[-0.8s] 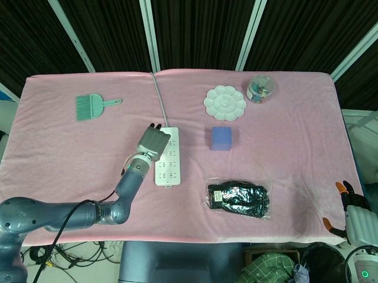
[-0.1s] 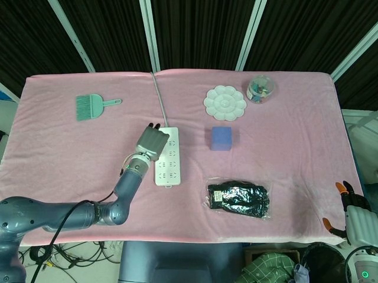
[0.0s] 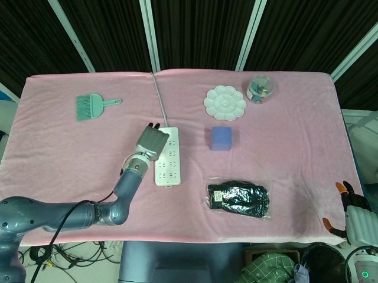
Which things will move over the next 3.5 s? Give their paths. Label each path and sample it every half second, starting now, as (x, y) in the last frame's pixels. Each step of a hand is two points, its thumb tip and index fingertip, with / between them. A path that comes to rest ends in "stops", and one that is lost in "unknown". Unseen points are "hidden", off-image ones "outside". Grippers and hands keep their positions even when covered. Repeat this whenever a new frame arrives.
left robot hand: (163, 140)/(166, 135) (164, 141)/(167, 136) (167, 141)/(170, 136) (172, 143)/(175, 137) (171, 144)/(174, 139) (171, 143)/(174, 138) (172, 140)/(174, 135) (174, 130)/(175, 126)

